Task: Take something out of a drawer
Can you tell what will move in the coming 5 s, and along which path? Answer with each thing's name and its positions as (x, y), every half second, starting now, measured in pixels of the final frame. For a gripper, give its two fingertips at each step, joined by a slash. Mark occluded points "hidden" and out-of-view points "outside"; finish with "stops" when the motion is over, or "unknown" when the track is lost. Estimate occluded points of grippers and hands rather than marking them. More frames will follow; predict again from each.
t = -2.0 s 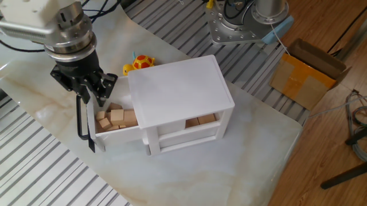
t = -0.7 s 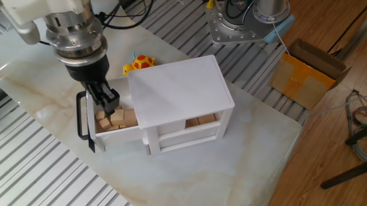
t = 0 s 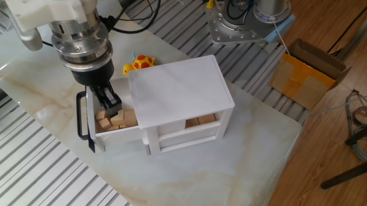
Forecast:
gripper: (113, 114)/(105, 103) (111, 115)/(105, 103) (113, 119)/(108, 106) (114, 116)/(110, 105) (115, 116)/(111, 103) (117, 118)/(113, 105) (118, 118)/(114, 105) (117, 117)/(113, 104) (117, 117)/(113, 104) (116, 117)/(111, 104) (116, 121)/(111, 108)

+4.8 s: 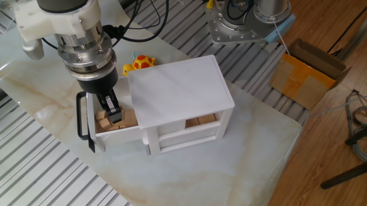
wooden cube: (117, 117) (117, 117) (117, 117) (117, 117) (117, 111) (119, 99) (107, 88) (95, 78) (82, 70) (77, 61) (72, 54)
gripper: (116, 120)/(110, 107) (116, 122)/(111, 110) (117, 123)/(111, 111) (115, 118)/(114, 117) (115, 110)/(115, 110) (116, 98)/(116, 97) (101, 93)/(101, 93) (94, 75)/(94, 75) (81, 68)/(80, 68) (76, 59)/(76, 59) (73, 56)/(72, 55)

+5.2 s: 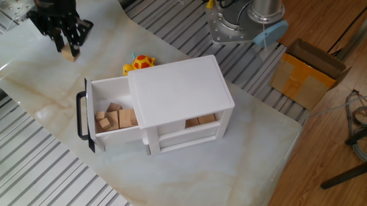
wooden cube: (71, 53) (68, 47) (63, 55) (67, 50) (64, 67) (64, 73) (66, 79) (69, 87) (71, 93) (72, 98) (73, 101)
gripper: (70, 50)/(69, 50) (67, 45)/(67, 45) (62, 54)/(62, 54) (66, 47)/(66, 47) (64, 66)/(64, 66) (63, 73)/(63, 73) (68, 83)/(68, 83) (71, 88)/(70, 88) (71, 96)/(70, 95) (73, 101)/(70, 100) (75, 104)/(70, 102)

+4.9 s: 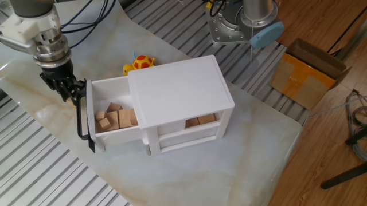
wooden cube: (72, 101) (76, 104) (79, 106) stops
gripper: (74, 103)/(70, 102) (79, 106)/(66, 101) (79, 106)/(64, 102) (77, 101)/(63, 96) (70, 90)/(70, 90) (68, 91)/(67, 91) (65, 93)/(65, 93) stops

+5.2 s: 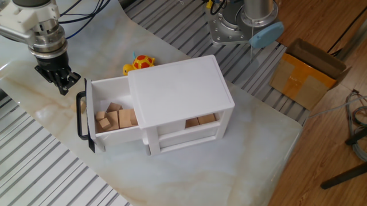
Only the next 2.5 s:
gripper: (65, 93)/(65, 93) (65, 93)/(65, 93) (66, 93)/(66, 93) (68, 91)/(68, 91) (71, 87)/(71, 87) (71, 85)/(71, 85)

